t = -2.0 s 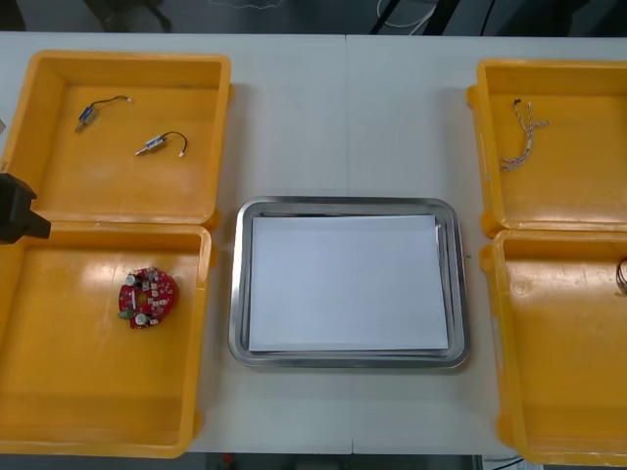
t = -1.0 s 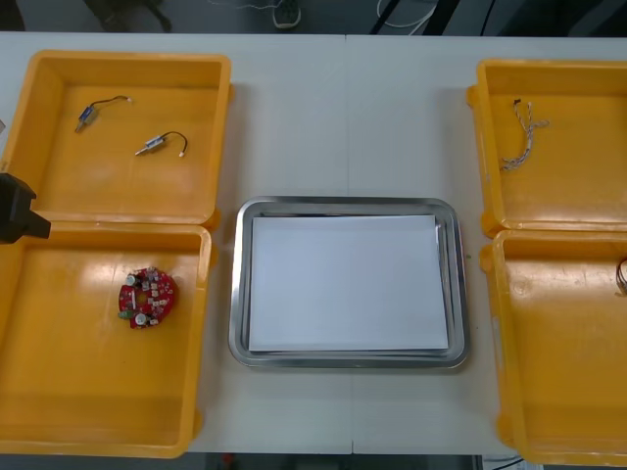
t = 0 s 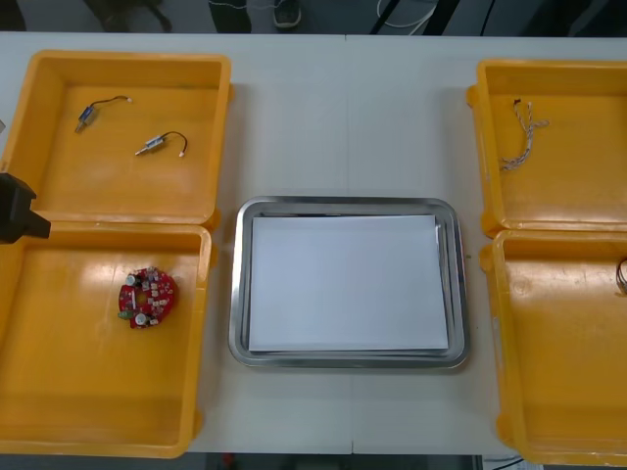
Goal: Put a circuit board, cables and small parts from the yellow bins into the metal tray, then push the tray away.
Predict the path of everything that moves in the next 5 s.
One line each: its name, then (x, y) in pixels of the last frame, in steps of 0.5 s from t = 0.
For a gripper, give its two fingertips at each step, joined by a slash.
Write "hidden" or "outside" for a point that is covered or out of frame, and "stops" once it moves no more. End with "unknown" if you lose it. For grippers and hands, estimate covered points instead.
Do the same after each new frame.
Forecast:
left gripper: (49, 236)/(50, 224) (49, 236)/(50, 224) (49, 236)/(50, 224) (49, 238)/(50, 226) (48, 249)/(52, 237) (48, 260)/(53, 247) (52, 271)/(55, 255) (74, 284)/(59, 255) (91, 318)/(79, 284) (103, 323)/(94, 287) (114, 319)/(107, 283)

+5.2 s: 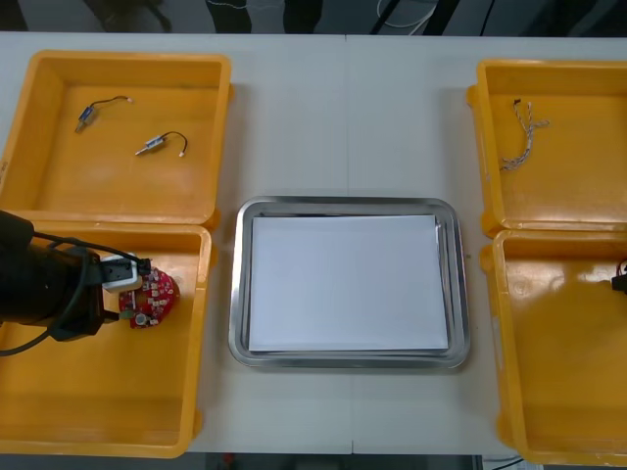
red round circuit board: (148, 298) (148, 298) (149, 298) (150, 297) (150, 296) (138, 285) (119, 266) (111, 255) (136, 249) (214, 249) (258, 261)
red, black and yellow cable: (624, 277) (624, 277) (625, 277) (624, 275) (625, 269) (624, 285) (623, 316) (607, 348) (582, 359) stops
left gripper: (119, 317)/(113, 281) (131, 325)/(126, 290) (136, 328)/(131, 294) (136, 321)/(133, 299) (135, 316)/(133, 301) (123, 304)/(120, 289) (104, 285)/(101, 270) (93, 274)/(88, 259) (128, 272)/(119, 258) (209, 272)/(199, 259) (255, 284)/(244, 272)
right gripper: (612, 288)/(612, 279) (614, 291)/(614, 282) (621, 292)/(621, 284) outside outside outside outside (602, 369)/(602, 357) (591, 369)/(590, 356) (593, 375)/(592, 362) (601, 338)/(601, 327)

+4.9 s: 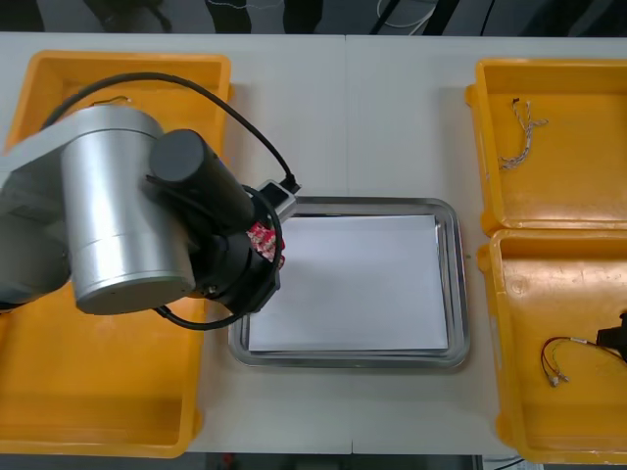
red round circuit board: (253, 255) (277, 288) (286, 306) (286, 312) stops
red, black and yellow cable: (580, 357) (580, 357) (580, 357) (580, 357) (580, 357) (580, 358) (585, 355) (601, 348) hidden hidden (569, 256)
left gripper: (250, 277)/(239, 265) (277, 309)/(265, 299) (287, 327)/(274, 317) (287, 332)/(274, 322) (294, 336)/(267, 314) (288, 309)/(254, 278) (255, 250)/(225, 218) (207, 203)/(182, 169) (173, 180)/(153, 148) (152, 145)/(136, 117) (158, 144)/(144, 119)
right gripper: (597, 344)/(599, 332) (617, 314)/(612, 307) (621, 350)/(596, 312) (602, 354)/(579, 317) (585, 357)/(566, 321) (576, 354)/(562, 328) (579, 343)/(573, 333) (598, 338)/(592, 328) outside outside (575, 280)/(569, 268)

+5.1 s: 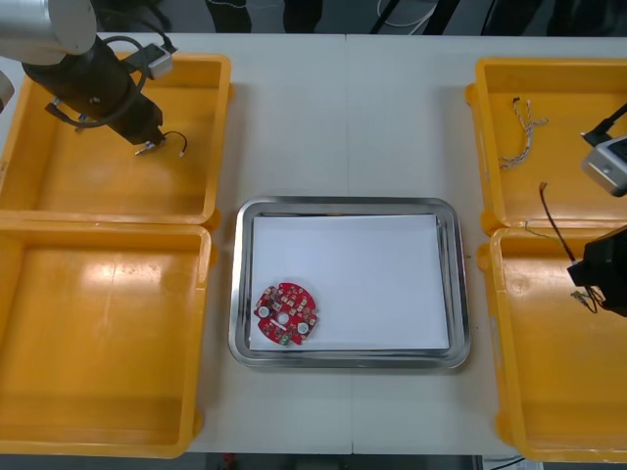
small solenoid with black wire: (160, 144) (160, 144) (160, 144) (160, 144) (160, 144) (159, 140) (157, 131) (156, 121) (168, 127) (210, 164) hidden
red, black and yellow cable: (569, 256) (484, 265) (441, 292) (414, 308) (401, 311) (395, 311) stops
left gripper: (159, 144)/(146, 119) (161, 147)/(151, 126) (161, 149)/(152, 131) (161, 153)/(153, 135) (159, 151)/(153, 138) (157, 146)/(153, 136) (155, 137)/(151, 127) (153, 129)/(149, 118) (164, 136)/(158, 125) (207, 174)/(200, 165) (256, 213)/(246, 206)
right gripper: (575, 280)/(569, 268) (496, 288)/(491, 278) (460, 317)/(456, 307) (428, 329)/(428, 320) (412, 332)/(413, 323) (403, 333)/(405, 321) (400, 332)/(405, 315) (398, 331)/(404, 308) (405, 311)/(412, 285) (424, 248)/(428, 224) (468, 195)/(473, 174)

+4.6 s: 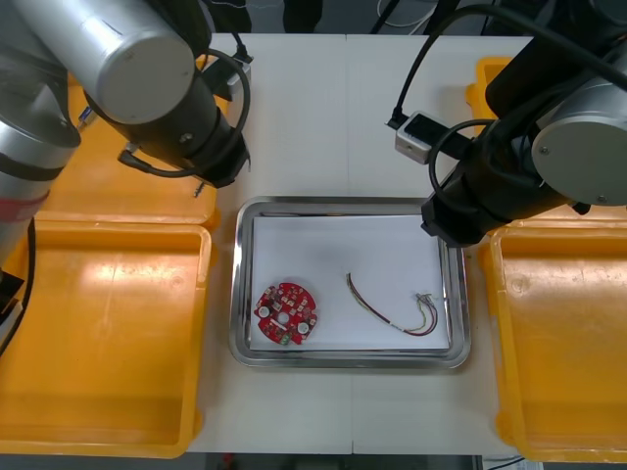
small solenoid with black wire: (219, 171) hidden hidden hidden hidden hidden (279, 249) stops
left gripper: (217, 182)/(209, 173) (265, 220)/(256, 214) (274, 238)/(264, 235) (279, 252)/(267, 249) (284, 255)/(262, 250) (279, 229)/(237, 225) (252, 192)/(209, 195) (200, 165)/(160, 164) (161, 145)/(131, 134) (130, 140)/(108, 121) (110, 129)/(91, 112)
right gripper: (428, 234)/(431, 211) (478, 185)/(483, 164) (533, 156)/(538, 139) (555, 139)/(588, 134) (554, 117)/(595, 118) (537, 114)/(575, 120) (520, 124)/(554, 134) (515, 138)/(547, 148) (512, 144)/(542, 154) (517, 146)/(534, 152) (525, 144)/(535, 147)

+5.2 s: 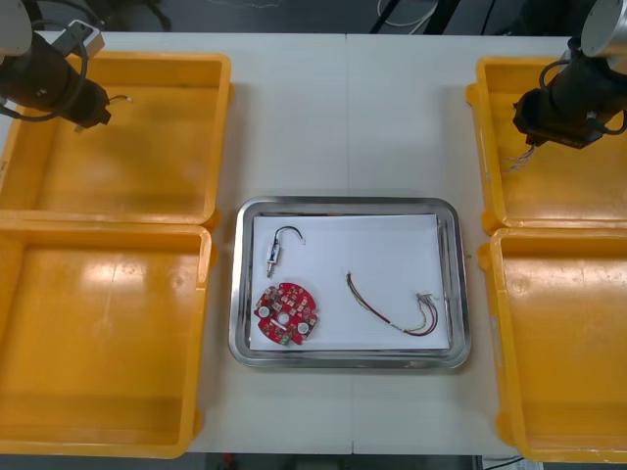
small solenoid with black wire: (96, 112) (96, 112) (96, 112) (96, 112) (96, 112) (96, 111) (97, 110) (98, 110) (99, 115) (101, 116) (110, 111)
blue and white twisted cable: (530, 138) (579, 141) (590, 131) (566, 126) (498, 168) (431, 208) (407, 231) (387, 249) (384, 250) stops
right gripper: (528, 142)/(539, 145) (583, 139)/(594, 143) (597, 128)/(608, 131) (573, 121)/(583, 127) (500, 161)/(508, 170) (431, 197)/(437, 207) (410, 221)/(414, 230) (393, 240)/(394, 250) (391, 239)/(393, 249) (395, 234)/(397, 253) (408, 229)/(409, 258)

